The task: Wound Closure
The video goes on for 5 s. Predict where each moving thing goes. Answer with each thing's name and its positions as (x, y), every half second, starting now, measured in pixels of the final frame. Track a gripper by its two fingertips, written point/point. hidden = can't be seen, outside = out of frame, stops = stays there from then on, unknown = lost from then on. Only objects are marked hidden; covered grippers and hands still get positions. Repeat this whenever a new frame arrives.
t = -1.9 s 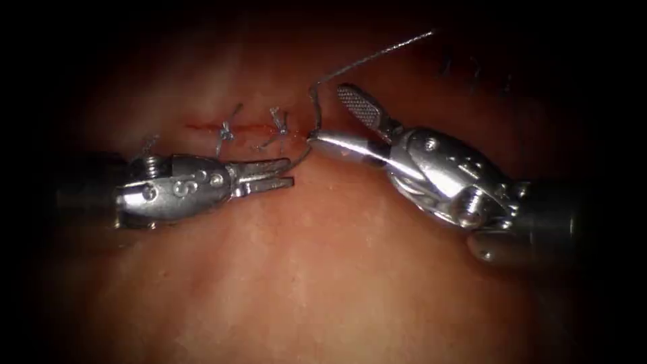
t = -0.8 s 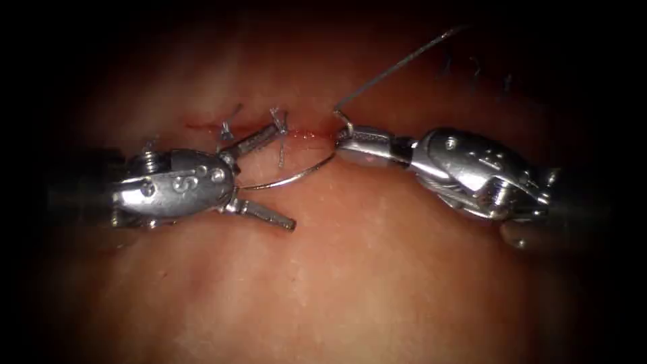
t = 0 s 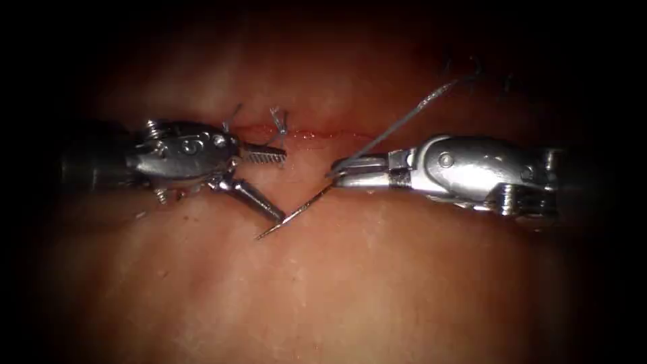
curved suture needle: (300, 205) (284, 210) (292, 186) (333, 131) (341, 129) (359, 132) (377, 135) (385, 117) (377, 95) (358, 92) (343, 94)
left gripper: (285, 157)/(283, 218) (305, 186)/(296, 232) (314, 194)/(312, 206) (345, 145)/(346, 154) (356, 141)/(356, 151) (347, 126)/(354, 167) (338, 111)/(352, 183) (342, 135)/(354, 200) (348, 169)/(355, 213) (342, 175)/(349, 216) (337, 176)/(343, 215)
right gripper: (333, 165)/(334, 181) (321, 166)/(322, 184) (319, 165)/(321, 184) (363, 100)/(336, 163) (393, 62)/(342, 115) (391, 74)/(358, 113) (388, 86)/(374, 111) (383, 71)/(379, 90) (368, 51)/(367, 69) (345, 51)/(345, 67) (329, 53)/(329, 69)

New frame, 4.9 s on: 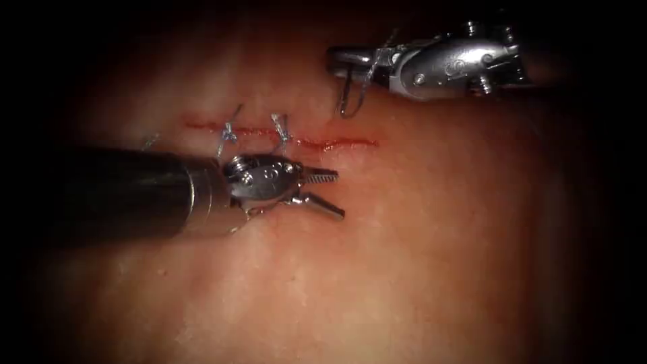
curved suture needle: (344, 94) (342, 96) (339, 110) (335, 125) (335, 125) (337, 103) (340, 81) (337, 81) (336, 92) (337, 110) (333, 130)
left gripper: (338, 176)/(344, 215) (337, 176)/(342, 215) (334, 175)/(340, 214) (332, 174)/(338, 212) (331, 173)/(337, 211) stops
right gripper: (330, 53)/(330, 69) (328, 56)/(328, 72) (323, 71)/(323, 87) (318, 87)/(318, 101) (317, 88)/(317, 103) (320, 68)/(320, 84) (323, 49)/(322, 65) (326, 39)/(325, 51) (322, 47)/(321, 60) (319, 63)/(317, 76) (315, 85)/(313, 107)

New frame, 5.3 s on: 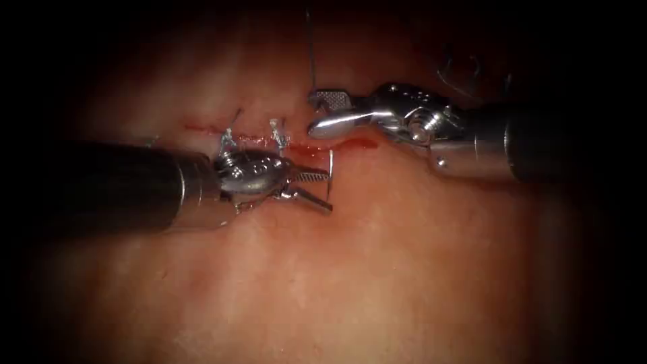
curved suture needle: (326, 142) (329, 133) (332, 124) (334, 131) (331, 147) (331, 146) (331, 140) (331, 134) (345, 173) (357, 206) (339, 119)
left gripper: (328, 176)/(332, 209) (327, 175)/(332, 210) (327, 176)/(331, 211) (325, 177)/(330, 211) (322, 182)/(326, 215) (323, 176)/(322, 229) (332, 168)/(332, 211) (343, 161)/(345, 184) (362, 204)/(361, 218) (374, 240)/(371, 255) (360, 150)/(360, 167)
right gripper: (310, 98)/(308, 131) (318, 72)/(312, 108) (318, 59)/(313, 80) (313, 73)/(311, 85) (323, 87)/(318, 118) (381, 84)/(379, 117) (392, 85)/(391, 119) (387, 87)/(386, 123) (385, 91)/(385, 128) (391, 97)/(391, 134) (413, 102)/(413, 133)

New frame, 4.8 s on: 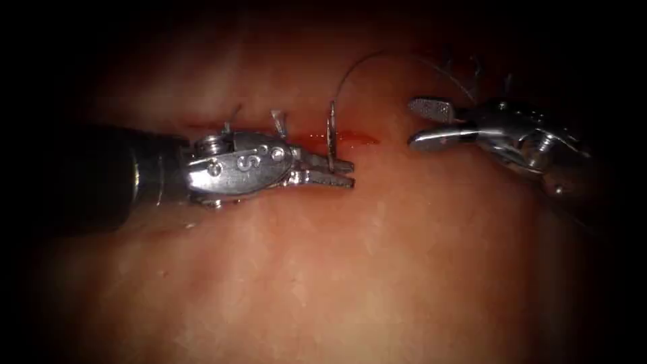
curved suture needle: (332, 136) (349, 93) (365, 89) (372, 122) (371, 124) (373, 127) (374, 130) (381, 144) (383, 148) (378, 143) (371, 137)
left gripper: (354, 168)/(354, 184) (370, 124)/(370, 141) (383, 125)/(383, 142) (387, 166)/(386, 182) (384, 162)/(382, 190) (377, 152)/(373, 211) (369, 142)/(364, 232) (343, 159)/(339, 195) (324, 162)/(321, 171) (319, 161)/(316, 166) (317, 159)/(314, 165)
right gripper: (409, 105)/(409, 141) (419, 96)/(419, 122) (415, 92)/(416, 110) (391, 98)/(392, 115) (372, 104)/(373, 120) (365, 102)/(365, 115) (357, 100)/(356, 110) (360, 100)/(359, 112) (362, 98)/(362, 111) (359, 89)/(358, 102) (356, 79)/(354, 92)

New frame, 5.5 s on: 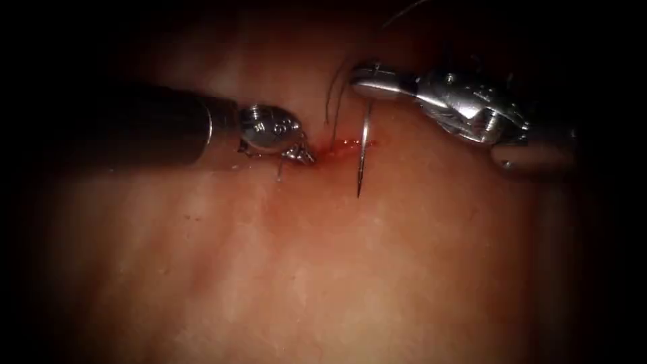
curved suture needle: (365, 130) (357, 117) (349, 103) (347, 97) (350, 96) (348, 94) (345, 92) (344, 92) (333, 96) (329, 100) (337, 99)
left gripper: (314, 158)/(311, 163) (313, 159)/(309, 164) (311, 161)/(307, 165) (313, 157)/(308, 161) (317, 149)/(312, 153) (316, 146)/(311, 150) (314, 145)/(308, 149) (315, 142)/(309, 146) (312, 143)/(306, 146) (315, 146)/(309, 150) (314, 149)/(309, 153)
right gripper: (353, 69)/(350, 82) (348, 56)/(344, 69) (343, 43)/(339, 57) (344, 37)/(340, 51) (349, 36)/(345, 49) (349, 37)/(344, 49) (349, 39)/(343, 50) (341, 39)/(336, 53) (332, 47)/(328, 61) (320, 57)/(317, 72) (316, 63)/(315, 79)

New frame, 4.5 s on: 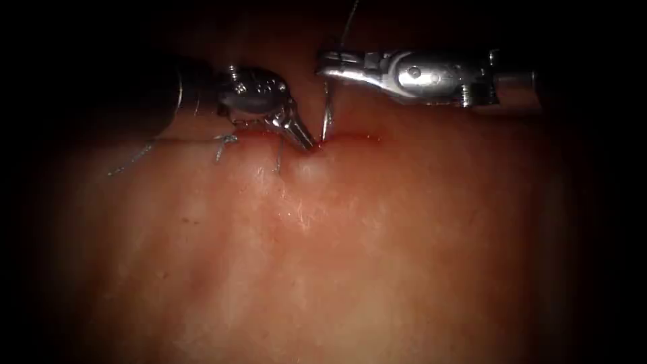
curved suture needle: (329, 100) (337, 99) (336, 105) (336, 109) (336, 111) (337, 116) (337, 117) (338, 117) (338, 118) (339, 121) (338, 125)
left gripper: (315, 146)/(309, 150) (314, 149)/(309, 153) (316, 150)/(312, 155) (320, 162)/(317, 169) (333, 205)/(331, 213) (333, 207)/(331, 214) (331, 209)/(329, 215) stops
right gripper: (320, 57)/(317, 72) (316, 63)/(315, 79) (316, 71)/(315, 87) (316, 77)/(316, 93) (317, 77)/(317, 95) (318, 80)/(318, 97) (318, 78)/(319, 96) (320, 73)/(321, 91) (321, 69)/(322, 86) stops

